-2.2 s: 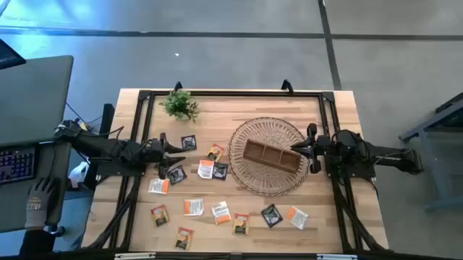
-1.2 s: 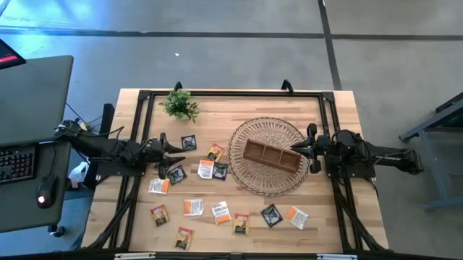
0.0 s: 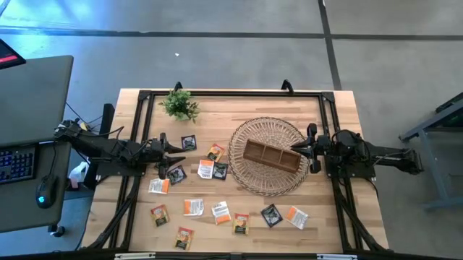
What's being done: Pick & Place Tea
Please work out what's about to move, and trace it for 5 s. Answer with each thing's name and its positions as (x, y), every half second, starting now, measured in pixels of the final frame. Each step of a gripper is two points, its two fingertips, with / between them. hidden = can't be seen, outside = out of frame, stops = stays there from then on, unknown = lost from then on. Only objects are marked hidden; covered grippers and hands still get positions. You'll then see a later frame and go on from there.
robot's left gripper: (185, 152)/(185, 158) (185, 152)/(185, 158) (185, 152)/(185, 158) (185, 152)/(185, 158) (185, 152)/(185, 158) (183, 142)/(184, 148) (180, 135)/(182, 141) (179, 137)/(182, 142) (175, 131)/(179, 134) stops
robot's right gripper: (291, 148)/(291, 147) (291, 148)/(291, 147) (291, 148)/(291, 147) (291, 148)/(291, 147) (291, 148)/(291, 147) (291, 148)/(291, 147) (292, 144)/(292, 142) (293, 135)/(293, 133) (294, 131)/(295, 130) (278, 142)/(278, 136) (256, 177)/(255, 169)

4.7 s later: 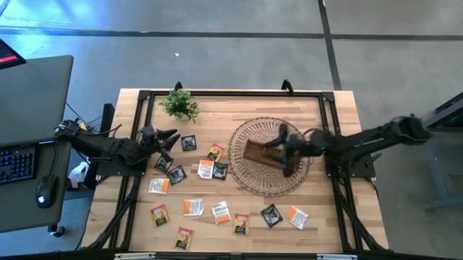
black tea packet: (271, 215) (271, 215) (271, 215) (271, 215) (271, 214) (269, 212) (265, 210) (262, 208) (254, 195) (255, 162) (252, 146)
robot's left gripper: (177, 130)/(180, 135) (181, 137)/(182, 141) (182, 141)/(184, 145) stops
robot's right gripper: (260, 156)/(259, 148) (263, 201)/(263, 193) (271, 215)/(272, 205) (272, 211)/(273, 201) (270, 207)/(270, 204) (263, 205)/(263, 204) (262, 209)/(260, 201) (260, 208)/(258, 201) (251, 204)/(251, 203) (252, 148)/(252, 148) (253, 134)/(253, 134)

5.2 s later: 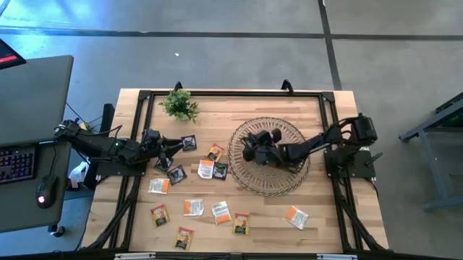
black and green tea packet: (220, 171) (220, 171) (220, 171) (220, 171) (220, 171) (220, 171) (220, 171) (220, 171) (218, 169) (227, 163) (250, 141)
robot's right gripper: (250, 136)/(250, 135) (245, 145)/(248, 142) (248, 142)/(250, 140) (248, 153)/(248, 153) (250, 142)/(250, 142) (234, 149)/(234, 149) (212, 169)/(213, 162) (218, 167)/(220, 159) (223, 168)/(223, 164) (225, 155)/(225, 155) (254, 133)/(254, 133)

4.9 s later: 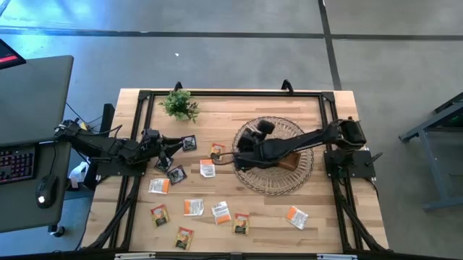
black tea packet: (176, 175) (176, 175) (176, 175) (176, 175) (176, 175) (176, 175) (179, 176) (192, 180) stops
robot's left gripper: (182, 140)/(183, 144) (182, 140)/(183, 143) (182, 140)/(183, 143) (182, 142)/(184, 146) (176, 147)/(178, 152) (175, 167)/(177, 172) (178, 170)/(180, 175) (199, 175)/(199, 181) (185, 176)/(188, 181) (182, 176)/(186, 180) (186, 180)/(190, 183)
robot's right gripper: (252, 132)/(252, 132) (260, 134)/(260, 134) (255, 138)/(256, 134) (228, 157)/(229, 151) (219, 165)/(220, 159) (219, 164)/(220, 158) (219, 164)/(220, 158) (219, 164)/(219, 158) (207, 178)/(207, 174) (201, 181)/(201, 181) (199, 185)/(199, 185)

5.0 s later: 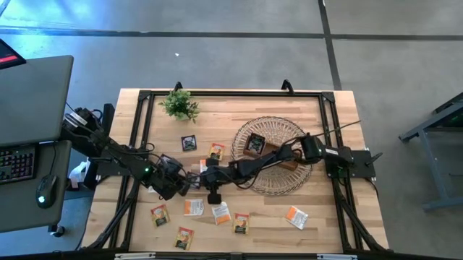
black tea packet: (192, 181) (192, 181) (192, 181) (196, 179) (214, 167) (233, 155) (245, 147) (249, 146) (252, 144) stops
robot's left gripper: (186, 180)/(190, 183) (187, 181)/(191, 183) (190, 181)/(193, 184) (190, 179)/(190, 179) (195, 178)/(195, 178) (223, 151)/(223, 151) (250, 136)/(250, 136) (254, 137)/(254, 137) (254, 135)/(252, 139) (226, 127)/(228, 133) (193, 137)/(198, 142)
robot's right gripper: (199, 185)/(199, 185) (200, 184)/(200, 184) (199, 186)/(199, 186) (199, 186)/(199, 185) (211, 174)/(211, 174) (255, 162)/(255, 162) (278, 148)/(278, 148) (280, 151)/(280, 151) (280, 150)/(280, 150) (279, 150)/(279, 149) (278, 154)/(278, 153)

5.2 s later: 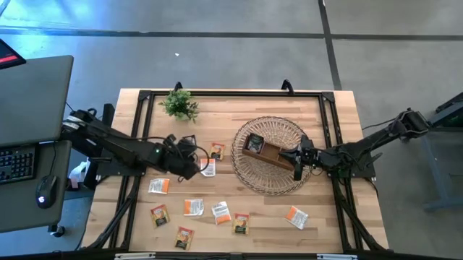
black tea packet: hidden hidden hidden (190, 173) (197, 177) stops
robot's left gripper: (192, 148)/(196, 153) (172, 156)/(177, 160) (165, 160)/(170, 163) (191, 173)/(193, 178) (201, 179)/(202, 185) (193, 183)/(196, 188) (188, 190)/(193, 192) (188, 185)/(193, 187) (194, 180)/(199, 182) (199, 179)/(203, 182) (201, 181)/(201, 181)
robot's right gripper: (278, 153)/(278, 153) (277, 153)/(277, 153) (277, 153)/(277, 153) (277, 153)/(277, 153) (275, 155)/(275, 155) (236, 168)/(236, 168) (210, 178)/(210, 178) (207, 179)/(207, 179) (207, 180)/(207, 180) stops

